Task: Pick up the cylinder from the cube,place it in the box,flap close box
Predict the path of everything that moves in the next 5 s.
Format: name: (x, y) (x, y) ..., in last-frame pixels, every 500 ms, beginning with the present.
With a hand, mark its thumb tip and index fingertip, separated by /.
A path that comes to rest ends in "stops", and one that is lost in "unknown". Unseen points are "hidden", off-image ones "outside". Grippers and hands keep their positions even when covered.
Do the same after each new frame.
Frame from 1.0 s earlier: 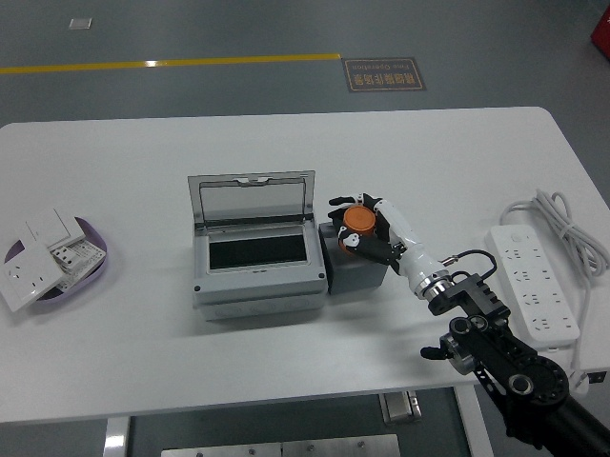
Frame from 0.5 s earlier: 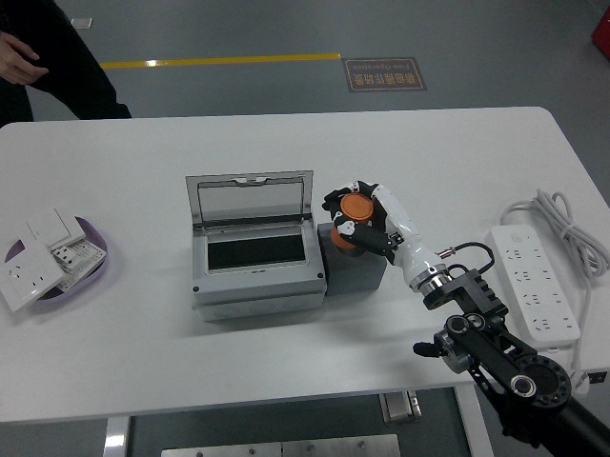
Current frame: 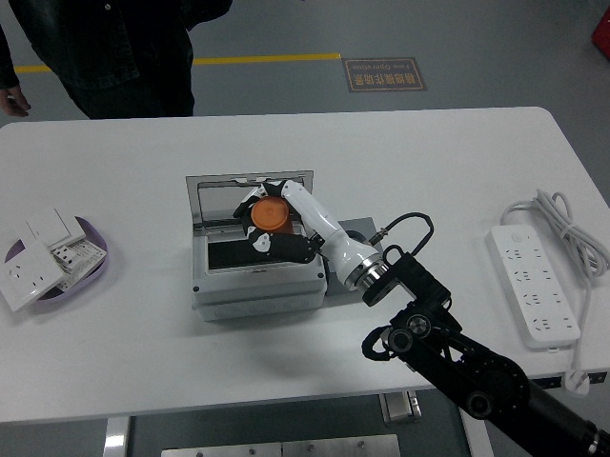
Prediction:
orange cylinder: (273, 220) (268, 237) (270, 251) (267, 253) (261, 254) stops
translucent hinged box lid: (250, 198) (250, 198) (250, 198) (252, 200) (252, 200) (252, 203) (253, 205) (253, 223) (256, 252) stops
white and black robot hand: (250, 233)/(234, 214) (246, 254)/(235, 240) (250, 269)/(238, 249) (238, 273)/(229, 246) (206, 265)/(209, 225) (216, 189)/(221, 157) (238, 194)/(244, 166) (242, 234)/(244, 204) (250, 255)/(249, 223) (300, 190)/(300, 165) (396, 153)/(392, 130)
human hand on the left: (29, 108)/(27, 114) (142, 96)/(135, 103) (201, 163)/(184, 198) (213, 179)/(190, 232) (214, 180)/(190, 233) (214, 182)/(190, 233) (216, 183)/(191, 233) (211, 180)/(186, 225) (189, 158)/(170, 201) outside outside
human hand on the right: outside (313, 125)/(315, 138) (293, 171)/(316, 207) (289, 176)/(317, 220) (289, 176)/(317, 220) (290, 177)/(317, 221) (292, 177)/(318, 220) (295, 175)/(318, 212) (299, 176)/(313, 198) outside outside

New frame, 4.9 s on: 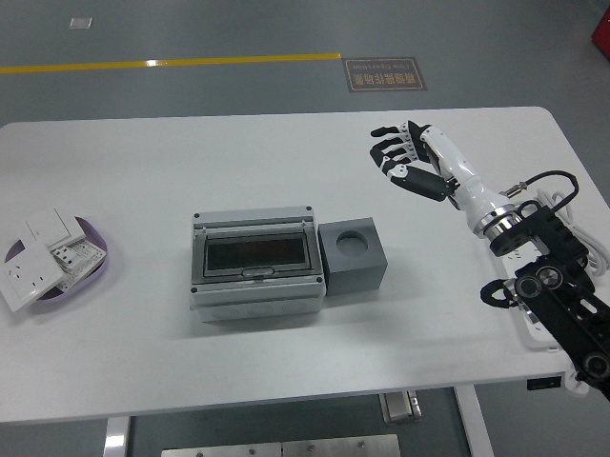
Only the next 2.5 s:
white and black robot hand: (374, 154)/(371, 133) (487, 150)/(478, 119) (498, 152)/(491, 120) (499, 168)/(492, 132) (501, 179)/(492, 141) (510, 180)/(501, 140)

